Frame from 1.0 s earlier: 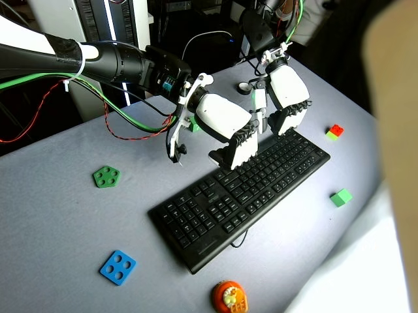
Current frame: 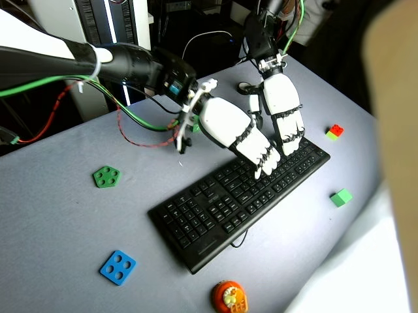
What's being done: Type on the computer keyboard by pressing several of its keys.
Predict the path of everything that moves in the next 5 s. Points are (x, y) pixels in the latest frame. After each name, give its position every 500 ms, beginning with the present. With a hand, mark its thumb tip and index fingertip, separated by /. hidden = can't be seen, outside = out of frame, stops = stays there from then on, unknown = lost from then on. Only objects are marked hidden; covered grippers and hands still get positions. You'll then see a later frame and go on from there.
left white robot hand: (253, 142)/(278, 162) (256, 144)/(278, 163) (258, 146)/(278, 164) (259, 148)/(277, 165) (259, 148)/(277, 165) (258, 149)/(277, 168) (257, 146)/(277, 169) (256, 142)/(275, 169) (255, 139)/(273, 165) (254, 136)/(271, 161) (251, 136)/(266, 160)
right white robot hand: (259, 129)/(287, 155) (259, 129)/(284, 154) (259, 129)/(281, 154) (259, 129)/(280, 154) (259, 129)/(280, 155) (259, 130)/(281, 156) (258, 131)/(285, 159) (256, 132)/(289, 162) (256, 132)/(292, 166) (258, 131)/(297, 165) (264, 135)/(301, 160)

